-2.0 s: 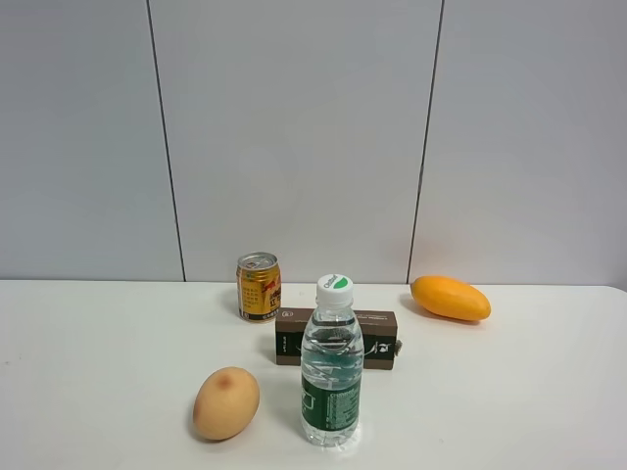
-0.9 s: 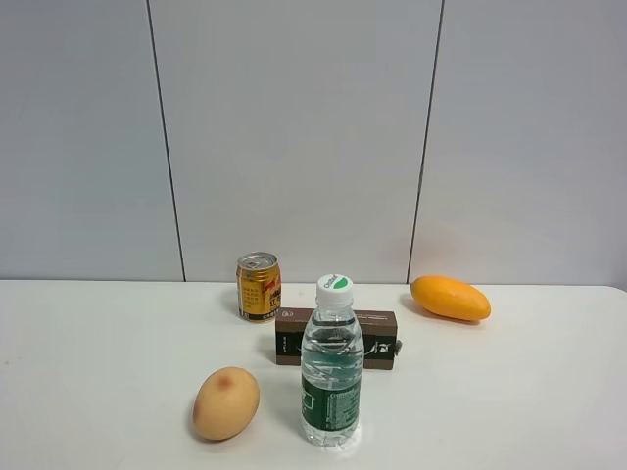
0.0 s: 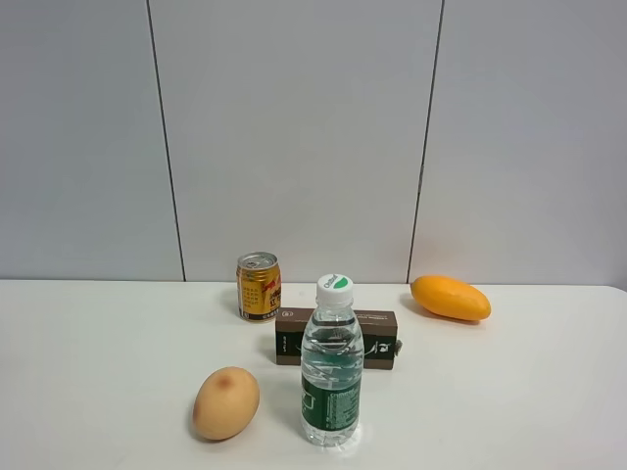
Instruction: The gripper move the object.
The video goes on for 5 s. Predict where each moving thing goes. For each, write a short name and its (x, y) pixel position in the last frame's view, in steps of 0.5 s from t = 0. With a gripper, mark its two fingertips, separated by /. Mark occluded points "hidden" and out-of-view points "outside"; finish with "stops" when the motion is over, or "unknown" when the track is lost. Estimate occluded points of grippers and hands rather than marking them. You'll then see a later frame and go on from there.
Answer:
tan potato: (226, 403) (226, 403) (226, 403) (226, 403) (226, 403) (226, 403) (224, 404) (220, 394) (220, 367) (214, 280) (251, 143)
black robot gripper: outside (173, 261)/(85, 259) (216, 339)/(135, 323) (233, 369)/(155, 348) (247, 393)/(171, 366) (254, 415)/(179, 386) (248, 418)/(189, 392) (234, 402)/(200, 383) (228, 372)/(199, 355) (221, 289)/(195, 272) (260, 155)/(232, 141)

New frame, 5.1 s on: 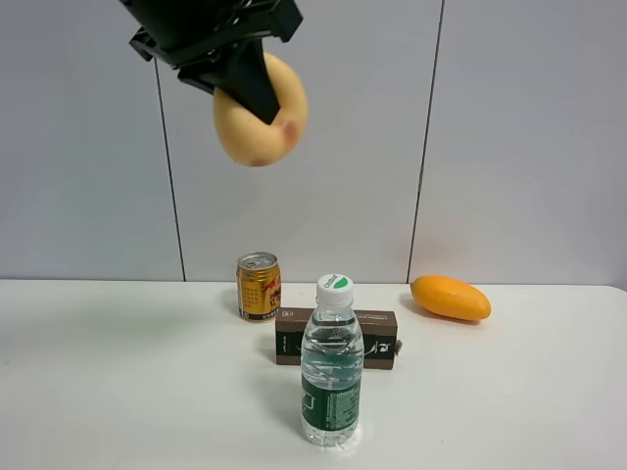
tan potato: (260, 110) (406, 166) (494, 228) (479, 324) (472, 352) (467, 364) (463, 369) stops
black robot gripper: (269, 123)/(241, 110) (412, 178)/(383, 163) (500, 239)/(471, 221) (483, 331)/(460, 314) (493, 366)/(453, 342) (509, 387)/(448, 354) (494, 320)/(421, 288) (450, 187)/(373, 164) (285, 168)/(218, 154) (174, 161)/(103, 150) outside

